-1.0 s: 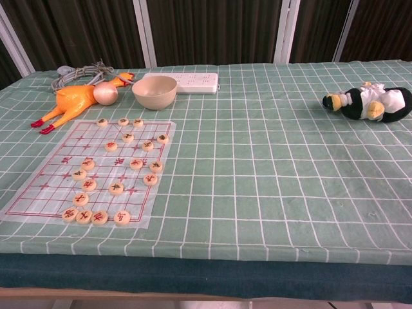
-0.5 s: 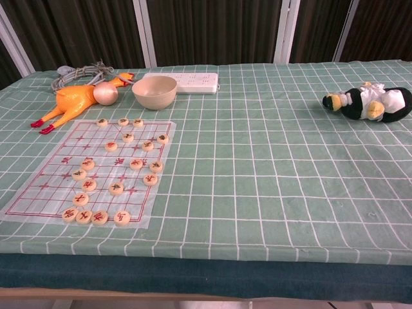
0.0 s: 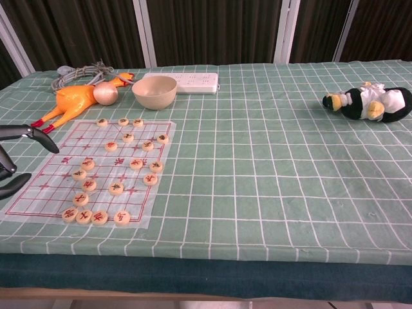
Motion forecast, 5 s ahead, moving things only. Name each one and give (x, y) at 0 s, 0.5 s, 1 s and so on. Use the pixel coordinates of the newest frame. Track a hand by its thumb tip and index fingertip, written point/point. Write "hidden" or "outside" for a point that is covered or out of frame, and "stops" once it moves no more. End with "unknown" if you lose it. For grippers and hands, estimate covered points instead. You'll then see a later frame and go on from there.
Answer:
round wooden xiangqi piece with red character: (70, 214) (70, 214) (70, 214) (70, 214) (70, 214) (70, 214) (70, 214) (67, 212) (55, 211) stops
left robot hand: (30, 174)/(57, 152) (55, 180)/(75, 164) (57, 203)/(75, 185) (60, 217)/(77, 198) (63, 223)/(79, 204) (66, 224)/(81, 207) (68, 223)/(80, 209) (64, 221)/(77, 206) (52, 219)/(65, 205) (50, 221)/(65, 204) (31, 203)/(49, 178)

